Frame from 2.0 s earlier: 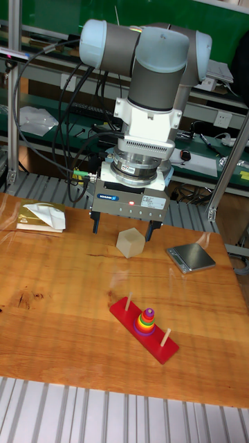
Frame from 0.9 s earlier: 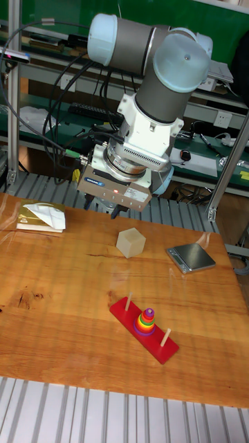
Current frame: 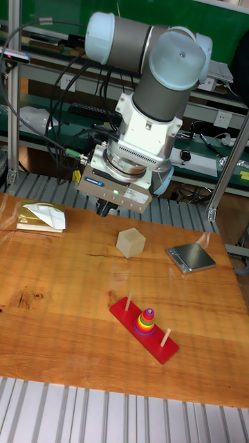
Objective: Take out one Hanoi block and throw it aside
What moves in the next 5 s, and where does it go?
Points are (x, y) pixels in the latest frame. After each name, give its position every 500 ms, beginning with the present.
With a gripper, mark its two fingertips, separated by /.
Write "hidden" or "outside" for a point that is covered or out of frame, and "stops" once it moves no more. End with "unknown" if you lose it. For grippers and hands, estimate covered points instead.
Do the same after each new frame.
black two-finger gripper: (99, 214)/(104, 216) (110, 215)/(115, 217) (115, 215)/(120, 217) (122, 217)/(130, 219) (131, 224)/(153, 227) (142, 231)/(168, 234) (154, 238)/(179, 241) (155, 243)/(180, 246) (154, 246)/(178, 249) (150, 245)/(174, 248) (146, 244)/(170, 248)

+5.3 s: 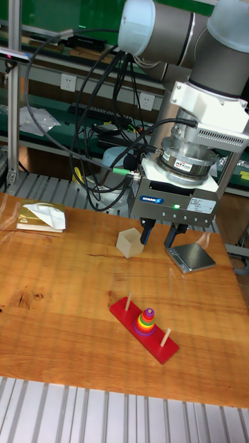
black two-finger gripper: (143, 244)/(167, 248) (142, 242)/(167, 246) (143, 242)/(168, 246) (147, 244)/(171, 247) (150, 247)/(175, 249) (154, 246)/(174, 248) (157, 244)/(170, 246) (160, 243)/(166, 244) (160, 244)/(165, 245) (159, 244)/(165, 246) (160, 246)/(166, 247)

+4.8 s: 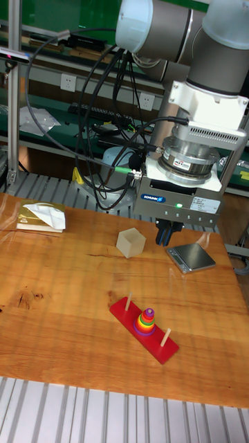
black two-finger gripper: (159, 245)/(165, 246) (164, 250)/(172, 252) (170, 257)/(181, 259) (173, 264)/(188, 265) (168, 268)/(182, 269) (164, 272)/(177, 273) (162, 274)/(175, 275) (166, 272)/(179, 274) (170, 271)/(182, 273) (165, 280)/(182, 281) (161, 288)/(181, 289)

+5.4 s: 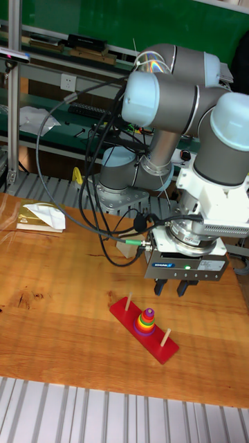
black two-finger gripper: (158, 295)/(180, 296) (152, 300)/(174, 301) (147, 304)/(169, 305) (144, 304)/(165, 305) (143, 308)/(164, 309) (142, 311)/(161, 312) (142, 314)/(159, 315) (144, 314)/(158, 315) (146, 315)/(156, 315) (141, 315)/(160, 316) (140, 315)/(160, 316)

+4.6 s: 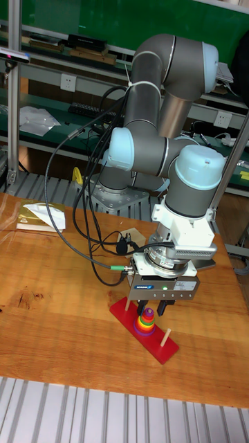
small purple ring: (149, 312) (149, 312) (149, 312) (149, 312) (149, 312) (149, 312) (149, 312) (149, 311) (149, 309) (149, 307) (147, 303)
black two-finger gripper: (140, 315)/(160, 316) (140, 315)/(160, 316) (141, 315)/(159, 316) (144, 315)/(157, 315) (144, 315)/(155, 315) (144, 315)/(155, 316) (143, 314)/(155, 315) (143, 313)/(155, 314) (143, 311)/(155, 312) (143, 308)/(154, 310) (142, 304)/(153, 305)

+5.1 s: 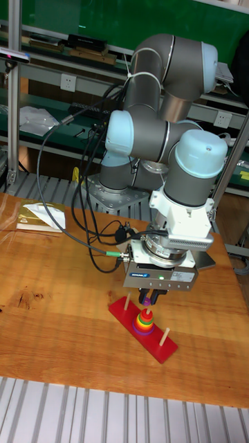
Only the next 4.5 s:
small purple ring: (147, 302) (137, 298) (126, 294) (116, 291) (104, 290) (101, 292) (97, 294) (94, 297) (95, 303) (96, 307)
black two-finger gripper: (141, 303)/(153, 304) (131, 300)/(143, 301) (121, 296)/(133, 297) (110, 293)/(122, 294) (98, 292)/(110, 292) (95, 293)/(107, 294) (91, 296)/(103, 297) (87, 299)/(100, 300) (89, 305)/(101, 306) (90, 309)/(102, 310)

